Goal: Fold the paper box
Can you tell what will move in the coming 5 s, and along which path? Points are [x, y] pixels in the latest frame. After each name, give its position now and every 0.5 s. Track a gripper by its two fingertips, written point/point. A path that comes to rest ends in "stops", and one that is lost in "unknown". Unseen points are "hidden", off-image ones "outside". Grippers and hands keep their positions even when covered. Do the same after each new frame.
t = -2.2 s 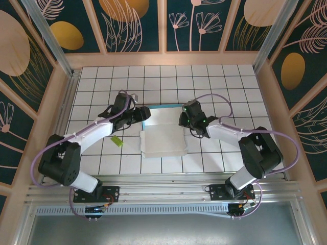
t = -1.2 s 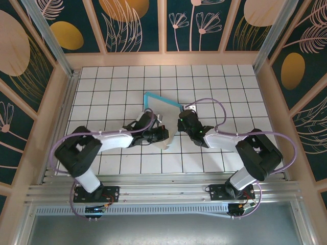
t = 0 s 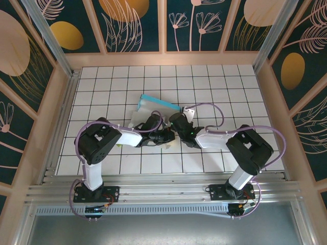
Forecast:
blue and white paper box: [155, 121] [153, 120] [151, 119] [153, 119] [158, 120] [162, 122] [163, 123] [163, 124] [164, 123] stops
robot's left gripper: [175, 138]/[175, 138] [162, 126]/[165, 125] [123, 110]/[126, 109] [127, 124]/[132, 122] [144, 132]/[149, 130] [145, 129]/[150, 126] [152, 123]/[155, 121] [176, 130]/[176, 130] [179, 131]/[179, 131] [178, 130]/[179, 130] [183, 123]/[183, 123]
robot's right gripper: [178, 120]/[179, 120] [178, 122]/[178, 122] [176, 121]/[177, 121] [181, 119]/[181, 119] [183, 111]/[184, 111] [184, 111]/[184, 111] [184, 111]/[184, 111] [184, 111]/[184, 111] [184, 110]/[185, 110] [184, 110]/[184, 110] [186, 110]/[187, 110]

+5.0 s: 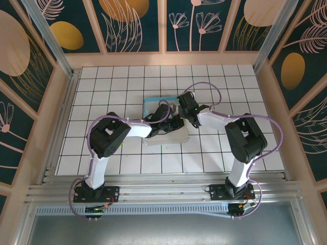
robot's left gripper: [183, 123]/[183, 123] [183, 124]/[183, 124] [183, 124]/[183, 124] [183, 124]/[183, 124] [179, 126]/[180, 126] [167, 121]/[170, 120] [128, 100]/[135, 95] [138, 101]/[144, 97] [139, 102]/[142, 99] stops
robot's right gripper: [186, 110]/[187, 110] [185, 111]/[185, 111] [184, 110]/[184, 110] [182, 110]/[182, 110] [182, 110]/[182, 110] [184, 110]/[184, 110] [183, 110]/[183, 110] [181, 110]/[181, 110] [177, 110]/[177, 110] [176, 118]/[183, 118] [191, 106]/[204, 106]

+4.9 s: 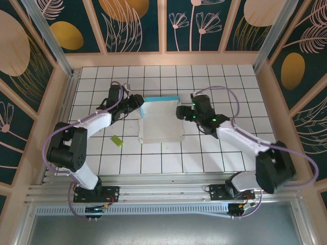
blue and white paper box: [161, 120] [161, 120] [161, 120] [161, 119] [163, 117] [163, 116] [164, 115] [160, 112] [181, 114] [189, 119] [186, 125]
robot's left gripper: [139, 102]/[143, 100] [140, 102]/[143, 100] [140, 102]/[143, 100] [139, 102]/[143, 100] [139, 102]/[143, 100] [139, 102]/[142, 100] [139, 102]/[143, 100] [138, 103]/[143, 99] [124, 91]/[134, 86] [117, 98]/[129, 94] [113, 107]/[129, 108]
robot's right gripper: [180, 110]/[194, 110] [187, 111]/[195, 108] [179, 111]/[184, 107] [174, 107]/[178, 104] [175, 101]/[177, 100] [174, 101]/[177, 101] [174, 103]/[178, 103] [176, 103]/[177, 103] [182, 95]/[182, 95] [184, 102]/[184, 102] [169, 120]/[167, 115]

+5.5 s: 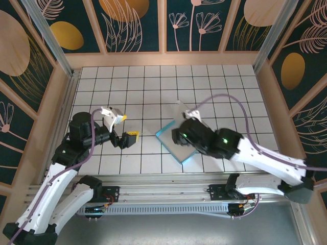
blue and white paper box: [183, 133] [183, 133] [183, 133] [175, 124] [167, 115] [160, 107] stops
robot's left gripper: [127, 117]/[138, 132] [150, 134]/[157, 153] [151, 129]/[159, 147] [129, 111]/[147, 115] [127, 120]/[140, 119] [135, 114]/[143, 114] [140, 118]/[142, 118] [133, 104]/[143, 103] [127, 99]/[137, 100] [132, 96]/[140, 97] [137, 96]/[141, 96]
robot's right gripper: [175, 131]/[188, 129] [189, 155]/[201, 165] [190, 151]/[196, 157] [188, 131]/[189, 131] [178, 114]/[184, 115] [183, 106]/[194, 110] [185, 109]/[196, 113] [190, 98]/[203, 101] [181, 96]/[191, 95] [176, 94]/[184, 93] [177, 93]/[183, 93]

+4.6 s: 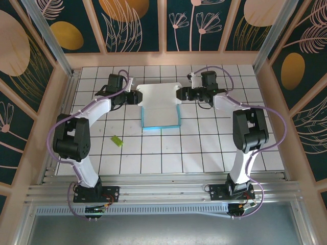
blue and white paper box: [160, 106] [161, 106] [161, 108] [161, 110] [160, 111] [160, 114] [160, 112] [160, 108] stops
robot's left gripper: [132, 96]/[141, 97] [137, 96]/[141, 96] [139, 98]/[142, 98] [143, 101]/[146, 101] [142, 106]/[146, 106] [143, 111]/[146, 111] [139, 116]/[146, 115] [125, 100]/[135, 99] [132, 95]/[142, 95] [135, 95]/[143, 95] [136, 95]/[142, 95]
robot's right gripper: [176, 94]/[183, 93] [177, 93]/[183, 93] [176, 95]/[182, 95] [174, 98]/[180, 99] [172, 101]/[179, 103] [171, 110]/[178, 111] [174, 114]/[184, 115] [177, 93]/[191, 94] [173, 92]/[185, 92] [171, 94]/[180, 95] [170, 91]/[182, 90]

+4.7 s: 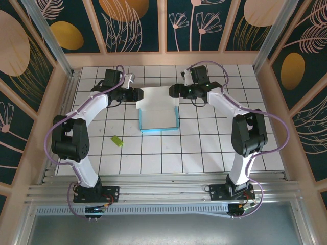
blue and white paper box: [158, 109] [159, 109] [159, 109] [158, 110] [157, 113] [157, 115] [156, 117] [157, 120] [157, 119] [156, 117] [155, 117]
robot's left gripper: [135, 95]/[142, 95] [136, 95]/[141, 95] [134, 96]/[141, 96] [135, 99]/[140, 99] [136, 102]/[141, 101] [137, 107]/[141, 105] [137, 109]/[141, 107] [137, 115]/[142, 113] [136, 117]/[142, 116] [127, 109]/[137, 107] [130, 104]/[138, 103]
robot's right gripper: [170, 93]/[181, 93] [169, 92]/[180, 91] [169, 94]/[179, 94] [169, 95]/[178, 95] [168, 98]/[176, 99] [167, 101]/[175, 103] [166, 102]/[174, 105] [164, 113]/[173, 115] [166, 111]/[178, 112] [168, 100]/[181, 99] [169, 102]/[177, 101]

